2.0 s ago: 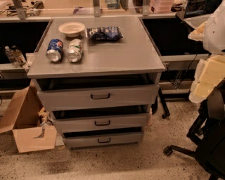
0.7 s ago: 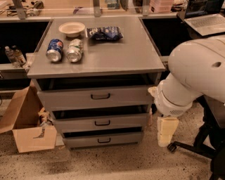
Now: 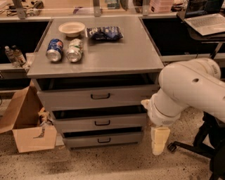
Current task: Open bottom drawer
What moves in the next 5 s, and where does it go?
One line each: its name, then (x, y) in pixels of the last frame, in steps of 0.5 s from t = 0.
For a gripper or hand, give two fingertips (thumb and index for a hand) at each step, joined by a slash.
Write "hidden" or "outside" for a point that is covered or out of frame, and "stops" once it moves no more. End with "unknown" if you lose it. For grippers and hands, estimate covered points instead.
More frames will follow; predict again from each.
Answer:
robot gripper: (141, 102)/(156, 154) (133, 119)/(149, 165) (129, 124)/(145, 168) (122, 129)/(137, 169) (118, 134)/(131, 170) (118, 134)/(131, 169) (118, 134)/(130, 167) (117, 135)/(128, 166) (117, 133)/(125, 162) (120, 130)/(125, 158) (122, 128)/(124, 155)

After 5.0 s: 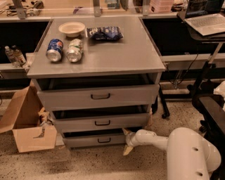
black office chair: (210, 136) (210, 136) (210, 136) (210, 136) (210, 136) (210, 136) (210, 136) (210, 136) (210, 138) (210, 140) (210, 141)
robot gripper: (122, 128)/(124, 155) (122, 129)/(122, 152) (121, 131)/(121, 148) (120, 131)/(120, 142) (120, 132)/(120, 140) (120, 132)/(120, 139) (120, 132)/(120, 139) (120, 132)/(120, 139) (121, 130)/(122, 146) (123, 129)/(124, 155) (125, 131)/(128, 159)
human hand: outside outside outside outside outside outside (215, 92)/(213, 91) (216, 93)/(213, 93) (212, 94)/(208, 95) (208, 95)/(203, 98) (207, 96)/(202, 99)

